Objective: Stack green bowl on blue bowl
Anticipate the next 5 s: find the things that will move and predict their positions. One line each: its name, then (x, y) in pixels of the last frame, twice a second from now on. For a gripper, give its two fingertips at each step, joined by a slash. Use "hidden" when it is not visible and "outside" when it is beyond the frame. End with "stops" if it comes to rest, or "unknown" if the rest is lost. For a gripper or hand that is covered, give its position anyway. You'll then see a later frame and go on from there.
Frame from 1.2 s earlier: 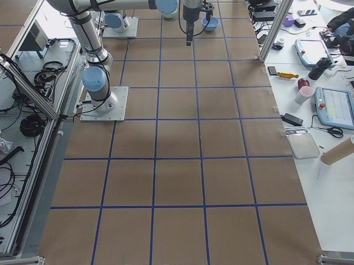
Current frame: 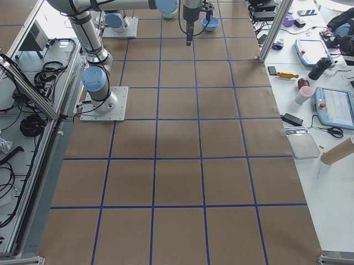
green bowl: (169, 12) (169, 12) (169, 12) (169, 12) (169, 12) (169, 12) hidden hidden (206, 8) (209, 11) (211, 16)
right gripper: outside outside outside (170, 9)/(170, 4) (170, 9)/(170, 6) (170, 9)/(170, 7) outside outside (207, 5)/(207, 3) (209, 8)/(209, 6) (212, 13)/(212, 10)

